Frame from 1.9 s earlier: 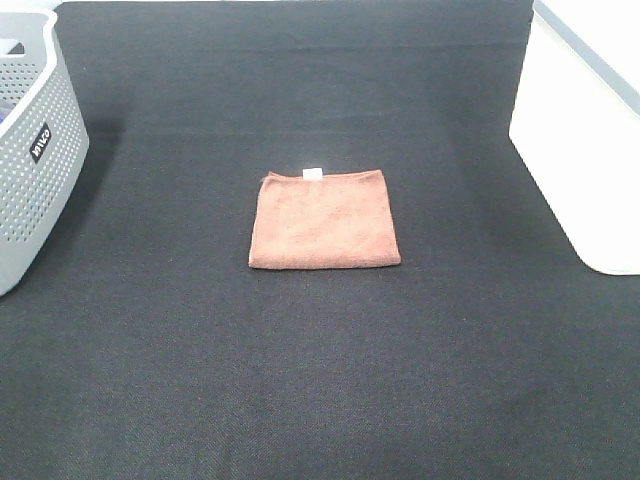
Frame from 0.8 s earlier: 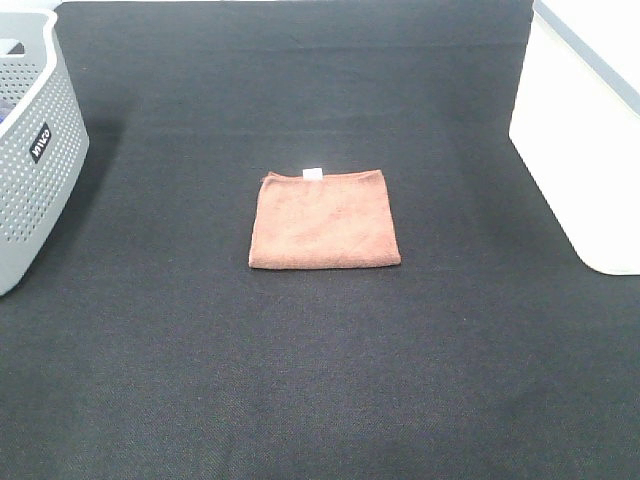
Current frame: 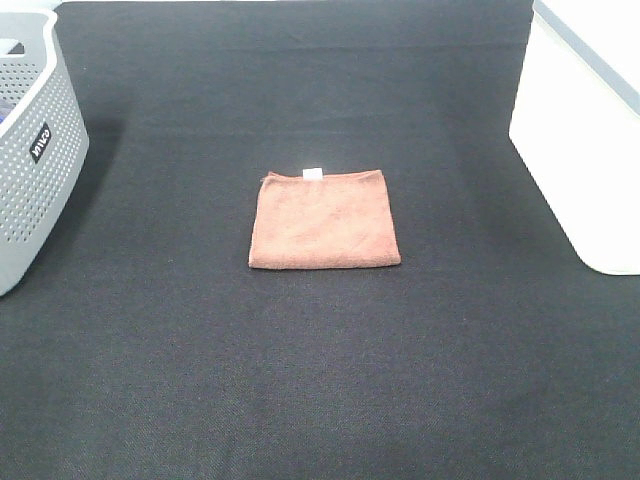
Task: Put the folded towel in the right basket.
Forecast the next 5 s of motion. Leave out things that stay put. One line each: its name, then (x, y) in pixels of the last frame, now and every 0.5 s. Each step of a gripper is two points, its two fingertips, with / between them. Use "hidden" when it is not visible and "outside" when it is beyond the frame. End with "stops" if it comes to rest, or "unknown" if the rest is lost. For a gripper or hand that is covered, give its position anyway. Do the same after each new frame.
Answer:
black robot gripper: outside outside outside outside outside outside outside (425, 72)/(492, 68) (392, 136)/(451, 139) (361, 201)/(409, 211) (363, 206)/(406, 219)

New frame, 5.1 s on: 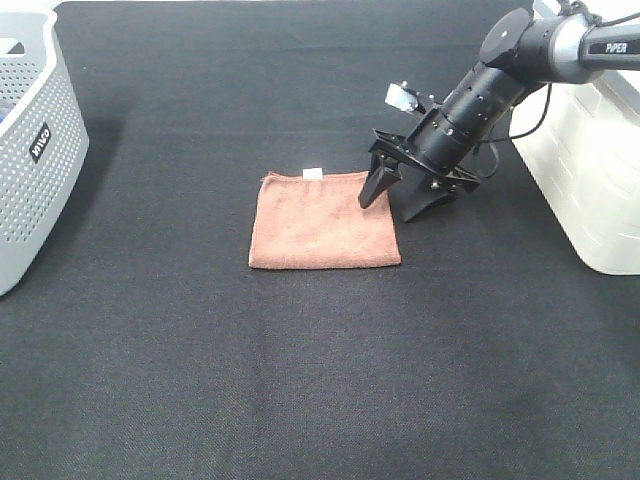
folded orange towel: (324, 221) (322, 220) (339, 188) (402, 97) (489, 52) (580, 40) hidden hidden hidden hidden hidden
black robot gripper: (363, 207)/(405, 221) (360, 207)/(373, 209) (363, 153)/(369, 153) (420, 50)/(426, 49) outside outside outside outside outside outside outside

